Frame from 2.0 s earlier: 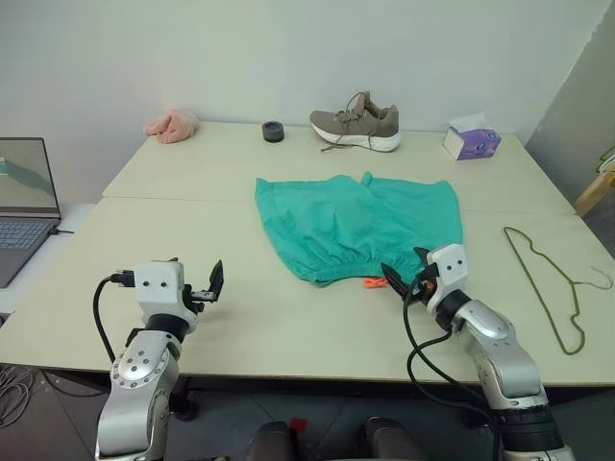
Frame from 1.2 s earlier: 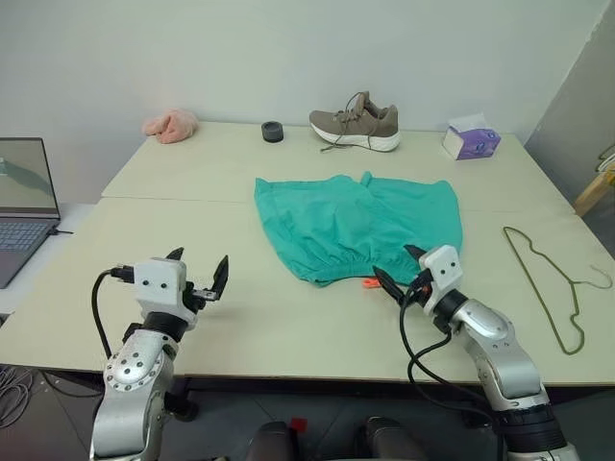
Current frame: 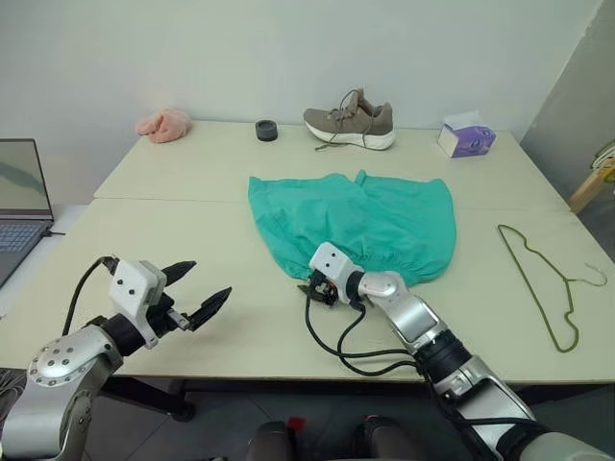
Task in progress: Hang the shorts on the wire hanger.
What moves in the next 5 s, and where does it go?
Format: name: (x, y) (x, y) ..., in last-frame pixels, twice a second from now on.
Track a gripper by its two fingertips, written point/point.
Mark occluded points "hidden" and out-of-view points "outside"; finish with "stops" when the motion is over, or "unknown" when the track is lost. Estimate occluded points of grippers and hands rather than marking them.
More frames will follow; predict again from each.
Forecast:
teal shorts: (353, 226) (353, 228) (354, 231) (354, 238) (367, 247) (371, 255) (396, 249) (397, 249) (396, 253) (389, 254) (379, 245)
green wire hanger: (548, 286) (543, 281) (536, 275) (527, 267) (518, 261) (510, 255) (525, 257) (527, 258) (526, 257) (508, 247) (499, 244)
left gripper: (196, 262)/(232, 287) (208, 242)/(241, 272) (222, 220)/(252, 255) (235, 218)/(257, 252) (255, 234)/(257, 245) (252, 243)/(252, 248) (277, 321)/(277, 325) (285, 265)/(287, 282) (293, 240)/(298, 274) (303, 239)/(301, 257) (291, 242)/(291, 247)
right gripper: (297, 286)/(317, 273) (317, 284)/(325, 277) (336, 289)/(339, 282) (343, 290)/(346, 284) (348, 299)/(352, 293) (373, 317)/(377, 310) (417, 229)/(420, 225) (400, 253)/(403, 248) (394, 281)/(398, 276) (390, 294)/(394, 288) (397, 248)/(401, 243)

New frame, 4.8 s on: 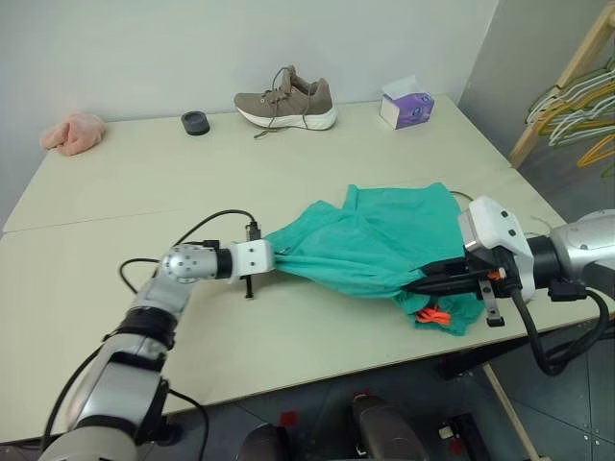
teal shorts: (379, 251) (380, 235) (348, 250) (316, 264) (307, 280) (310, 291) (310, 296) (305, 299) (299, 301) stops
green wire hanger: (497, 242) (504, 247) (513, 252) (522, 257) (525, 259) (526, 260) (528, 262) (522, 259) (509, 256) (502, 256) (467, 236)
left gripper: (291, 252)/(291, 256) (291, 228)/(291, 232) (267, 283)/(267, 288) (243, 339)/(243, 343) (240, 375)/(240, 379) (238, 374)/(245, 421) (251, 315)/(261, 370) (303, 250)/(313, 293) (337, 229)/(345, 275) (338, 231)/(345, 277) (305, 208)/(319, 246)
right gripper: (400, 288)/(404, 283) (394, 187)/(396, 182) (384, 231)/(386, 226) (375, 275)/(377, 270) (381, 312)/(382, 307) (404, 353)/(388, 321) (400, 308)/(396, 265) (452, 255)/(479, 236) (504, 253)/(534, 246) (505, 261)/(522, 255) (479, 239)/(487, 234)

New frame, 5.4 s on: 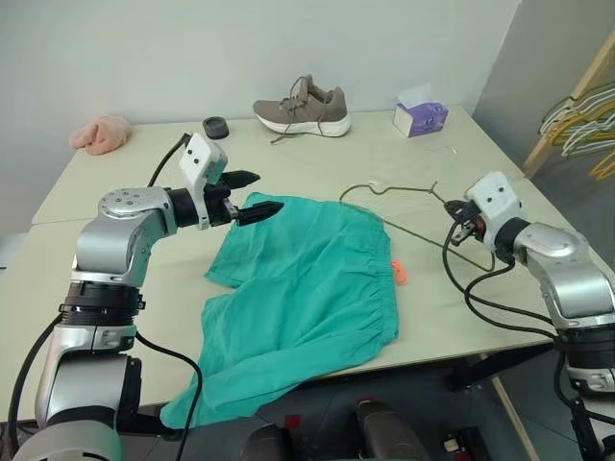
teal shorts: (296, 302) (293, 303) (292, 303) (292, 303) (292, 303) (292, 303) (292, 303) (292, 303) (292, 303) (289, 303) (282, 303)
green wire hanger: (424, 209) (357, 221) (337, 221) (336, 224) (337, 227) (337, 230) (331, 240) (331, 241) (391, 245) (453, 270) (431, 263)
left gripper: (260, 177)/(284, 205) (280, 215)/(294, 243) (290, 248)/(297, 272) (290, 255)/(294, 273) (289, 258)/(291, 269) (287, 260)/(288, 265) (285, 263)/(286, 266) (287, 244)/(292, 268) (259, 219)/(271, 240) (271, 264)/(280, 284) (275, 287)/(282, 309)
right gripper: (444, 206)/(446, 203) (377, 204)/(377, 200) (356, 205)/(357, 200) (360, 223)/(364, 206) (368, 245)/(375, 215) (376, 268)/(386, 223) (374, 267)/(377, 254) (375, 268)/(376, 263) (426, 283)/(428, 278) (480, 325)/(481, 321) (456, 318)/(457, 314)

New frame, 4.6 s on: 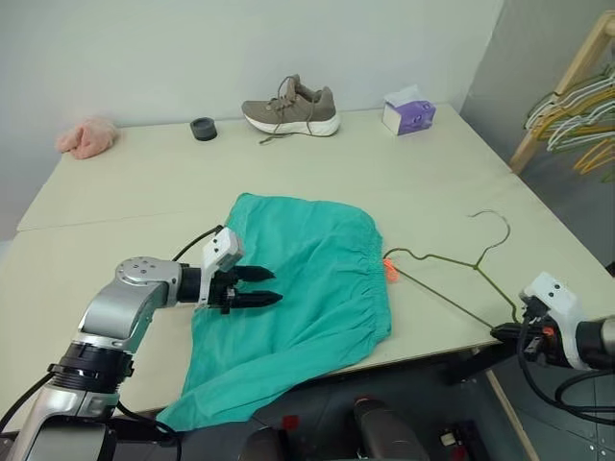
teal shorts: (288, 303) (281, 303) (283, 303) (285, 303) (290, 293) (290, 285) (285, 290) (280, 293) stops
green wire hanger: (464, 277) (423, 259) (421, 264) (408, 260) (393, 235) (369, 214) (342, 219) (320, 226) (311, 231) (314, 228) (316, 217)
left gripper: (276, 277)/(283, 297) (275, 290)/(282, 312) (278, 294)/(286, 318) (281, 298)/(288, 322) (283, 296)/(290, 320) (257, 222)/(280, 251) (240, 176)/(259, 216) (257, 190)/(266, 235) (264, 223)/(270, 239) (268, 238)/(272, 244) (267, 238)/(271, 243)
right gripper: (490, 334)/(491, 330) (448, 314)/(449, 310) (444, 320)/(445, 316) (418, 309)/(419, 305) (389, 279)/(389, 274) (373, 260)/(374, 256) (368, 261)/(369, 257) (356, 256)/(357, 252) (353, 254)/(354, 249) (362, 274)/(364, 249) (384, 288)/(398, 253)

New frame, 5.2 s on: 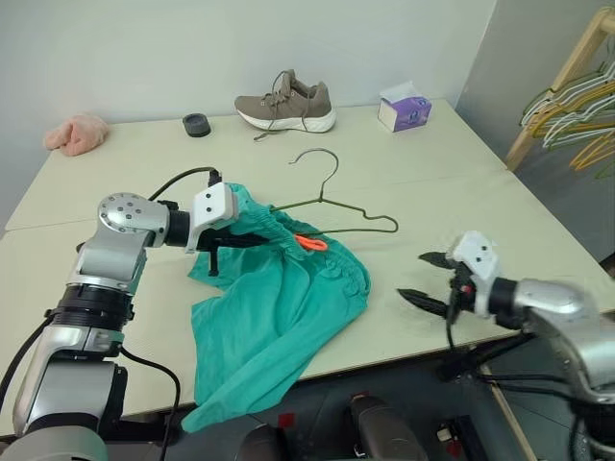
teal shorts: (274, 294) (278, 293) (286, 289) (309, 287) (309, 288) (309, 288) (312, 292) (312, 294) (313, 297) (312, 297) (333, 298)
green wire hanger: (316, 210) (317, 206) (317, 194) (317, 208) (313, 218) (309, 230) (317, 236) (320, 240) (324, 244) (325, 240) (369, 246)
left gripper: (265, 235)/(269, 241) (267, 232)/(271, 238) (267, 225)/(271, 230) (260, 245)/(263, 250) (252, 244)/(255, 248) (246, 251)/(249, 255) (258, 257)/(261, 262) (263, 261)/(266, 266) (267, 264)/(270, 269) (261, 229)/(277, 255) (232, 197)/(249, 224)
right gripper: (396, 290)/(418, 256) (338, 290)/(370, 275) (363, 280)/(367, 277) (386, 252)/(389, 249) (386, 253)/(389, 250) (381, 255)/(384, 253) (385, 270)/(396, 245) (376, 273)/(389, 245) (365, 271)/(369, 261) (363, 272)/(366, 267) (392, 292)/(395, 288)

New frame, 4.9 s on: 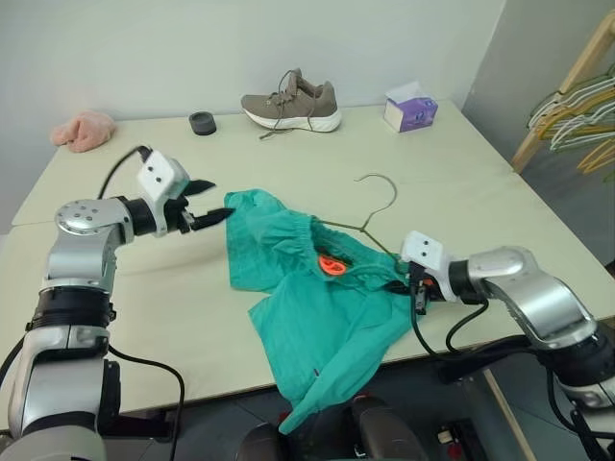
teal shorts: (325, 297) (365, 303) (517, 283) (592, 294) (603, 299) (599, 314) (595, 314) (593, 309) (592, 308) (591, 307) (606, 357)
green wire hanger: (351, 244) (444, 253) hidden hidden hidden hidden hidden hidden hidden hidden hidden
left gripper: (216, 184)/(236, 209) (296, 250)/(300, 282) (382, 228)/(386, 266) (425, 207)/(430, 252) (443, 195)/(447, 241) (463, 187)/(464, 237) (486, 179)/(485, 230) (494, 177)/(491, 227) (496, 181)/(492, 231) stops
right gripper: (381, 287)/(384, 283) (433, 311)/(436, 307) outside outside outside outside outside outside outside outside outside

